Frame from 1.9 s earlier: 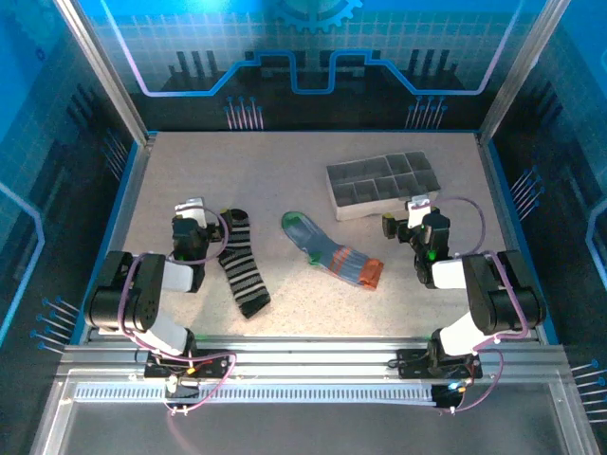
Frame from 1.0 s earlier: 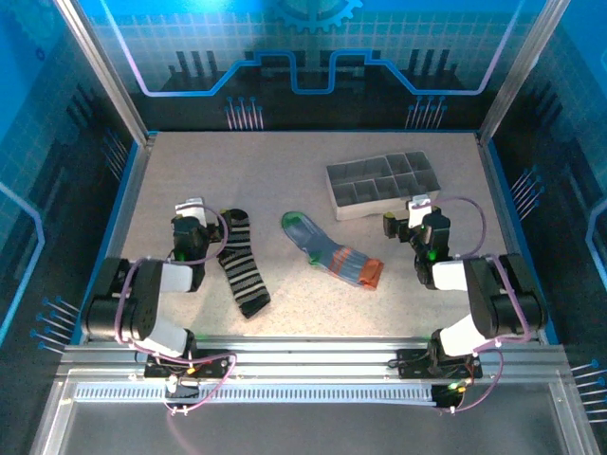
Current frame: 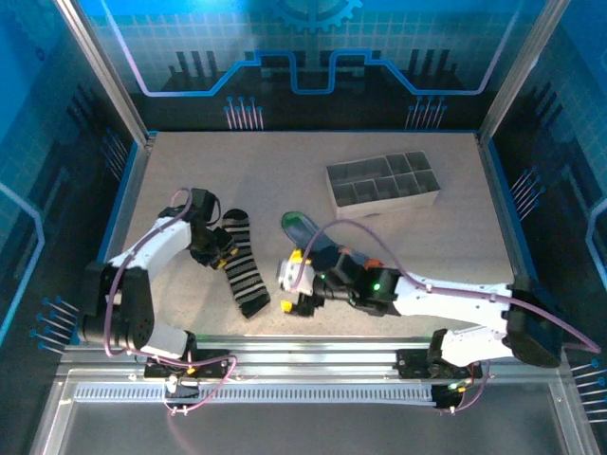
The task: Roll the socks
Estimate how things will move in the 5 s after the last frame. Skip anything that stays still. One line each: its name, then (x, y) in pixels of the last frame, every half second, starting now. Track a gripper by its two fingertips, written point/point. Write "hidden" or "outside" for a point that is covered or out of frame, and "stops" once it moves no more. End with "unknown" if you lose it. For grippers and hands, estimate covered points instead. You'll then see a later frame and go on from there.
black and grey striped sock: (243, 264) (255, 262) (258, 262) (253, 255) (253, 255) (253, 255) (252, 254) stops
robot's left gripper: (225, 261)/(233, 253) (257, 267)/(266, 263) (257, 256)/(266, 251) (229, 253)/(237, 246) (233, 270)/(237, 266) (247, 286)/(249, 283) (250, 286)/(250, 285) (248, 287)/(248, 286) (230, 282)/(240, 270) (230, 303)/(237, 284) (239, 298)/(242, 284)
robot's right gripper: (286, 298)/(293, 260) (279, 315)/(274, 287) (273, 302)/(272, 295) (268, 290)/(268, 289) (264, 284)/(264, 284) (265, 285)/(265, 284) (264, 285)/(267, 279) (266, 302)/(263, 284) (259, 286)/(259, 285) (258, 288)/(258, 288) (256, 290)/(256, 290)

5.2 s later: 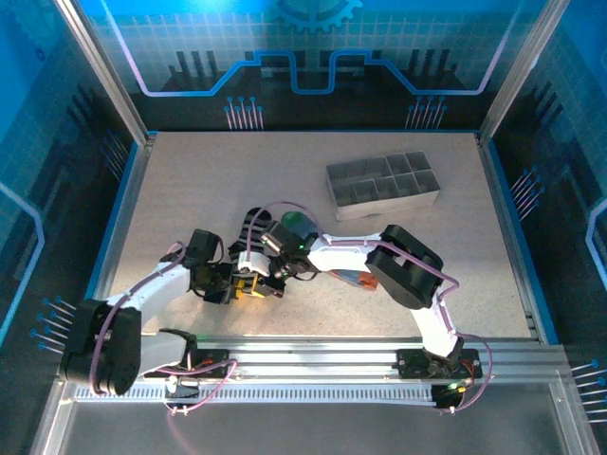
black and grey striped sock: (249, 255) (249, 256) (246, 255) (244, 252) (243, 250) (242, 251) (242, 253) (243, 254) (240, 254) stops
robot's left gripper: (241, 292)/(241, 289) (237, 293)/(237, 293) (237, 293)/(237, 293) (224, 300)/(232, 280) (224, 297)/(230, 276) (230, 286)/(232, 280) (229, 288)/(229, 287) (229, 288)/(229, 287) (219, 295)/(226, 279) (215, 282)/(222, 260) (215, 290)/(219, 277)
robot's right gripper: (255, 291)/(255, 291) (261, 300)/(260, 282) (254, 300)/(251, 288) (246, 285)/(246, 285) (244, 283)/(244, 283) (243, 283)/(243, 282) (253, 297)/(254, 276) (247, 295)/(244, 284) (240, 281)/(240, 280) (236, 285)/(236, 284) (240, 278)/(241, 277)

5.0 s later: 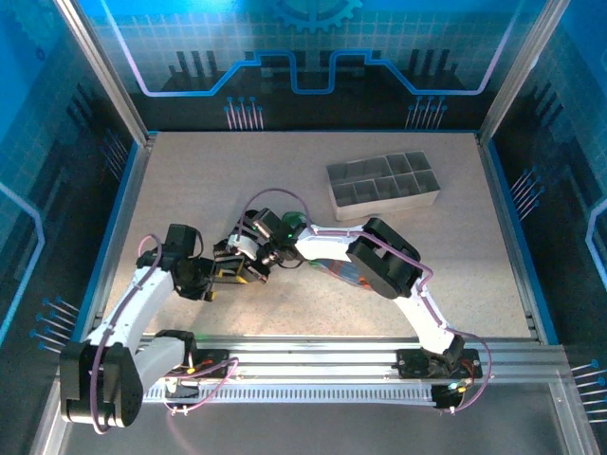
black and grey striped sock: (236, 251) (236, 251) (249, 251) (260, 255) (263, 258) (263, 259) (259, 260) (256, 261) (256, 261) (258, 263) (259, 265)
robot's left gripper: (214, 291)/(219, 277) (219, 287)/(225, 268) (229, 280)/(229, 280) (253, 288)/(254, 287) (253, 292)/(254, 291) (252, 292)/(252, 291) (236, 307)/(244, 290) (226, 310)/(233, 288) (241, 297)/(246, 283) (246, 290)/(247, 289) (244, 296)/(244, 295)
robot's right gripper: (240, 278)/(241, 277) (239, 277)/(239, 276) (251, 282)/(253, 276) (269, 292)/(270, 274) (265, 303)/(264, 288) (264, 294)/(263, 280) (259, 292)/(259, 291) (255, 290)/(256, 289) (257, 288)/(257, 288) (258, 290)/(259, 287) (265, 303)/(265, 281)

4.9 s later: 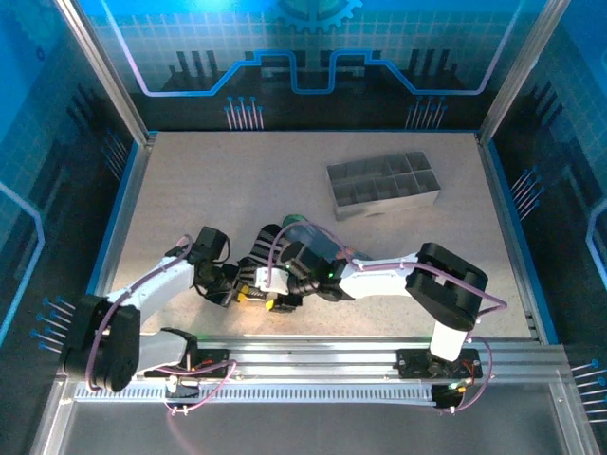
robot's left gripper: (244, 296)/(244, 295) (244, 295)/(244, 295) (227, 300)/(235, 281) (235, 302)/(241, 283) (241, 293)/(243, 286) (240, 294)/(241, 293) (240, 294)/(241, 293) (237, 294)/(238, 292) (227, 292)/(234, 273) (239, 301)/(245, 284) (242, 298)/(243, 297)
robot's right gripper: (270, 303)/(270, 281) (259, 300)/(257, 289) (258, 292)/(258, 291) (259, 290)/(259, 289) (259, 290)/(259, 289) (275, 308)/(276, 288) (261, 303)/(258, 284) (253, 292)/(253, 291) (256, 292)/(256, 290) (254, 294)/(254, 293) (262, 304)/(263, 290)

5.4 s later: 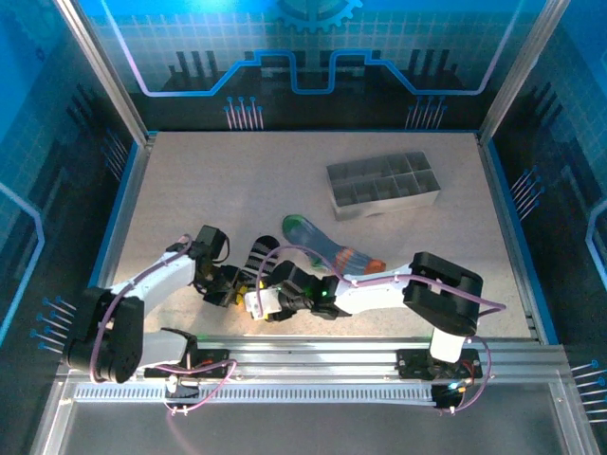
black and grey striped sock: (256, 270) (253, 272) (248, 274) (244, 277) (243, 278) (243, 278) (246, 277) (251, 276) (249, 274) stops
robot's left gripper: (241, 299)/(242, 298) (240, 300)/(240, 298) (222, 305)/(231, 281) (227, 300)/(232, 280) (219, 315)/(227, 293) (233, 315)/(239, 293) (239, 301)/(239, 300) (240, 300)/(240, 299) (240, 300)/(240, 299) (227, 298)/(235, 276) (227, 300)/(233, 282)
robot's right gripper: (264, 307)/(260, 286) (255, 298)/(254, 294) (252, 296)/(252, 296) (251, 301)/(251, 300) (250, 300)/(251, 300) (250, 300)/(250, 300) (252, 301)/(253, 297) (258, 309)/(256, 287) (250, 301)/(249, 293) (247, 291)/(247, 290) (250, 288)/(250, 288)

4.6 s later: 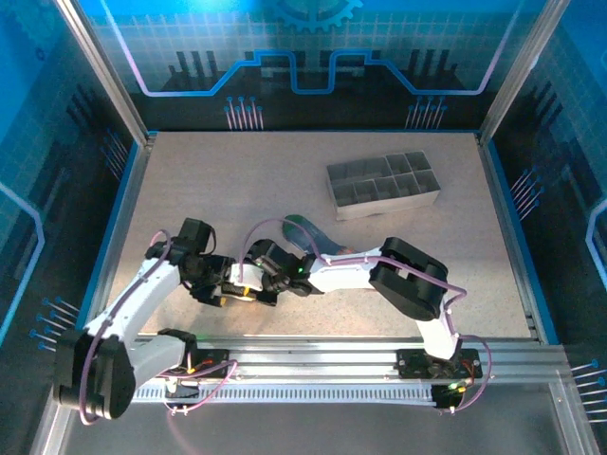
robot's left gripper: (224, 298)/(232, 273) (229, 302)/(235, 284) (236, 290)/(237, 289) (235, 298)/(236, 297) (236, 297)/(236, 296) (220, 296)/(230, 270) (226, 293)/(235, 273) (241, 283)/(243, 280) (231, 296)/(231, 295) stops
robot's right gripper: (249, 291)/(249, 291) (250, 288)/(250, 288) (250, 288)/(250, 287) (257, 307)/(258, 285) (248, 302)/(247, 289) (248, 291)/(248, 291) (255, 285)/(255, 284) (255, 284)/(255, 283) (251, 294)/(253, 280) (251, 307)/(253, 287) (243, 297)/(243, 291)

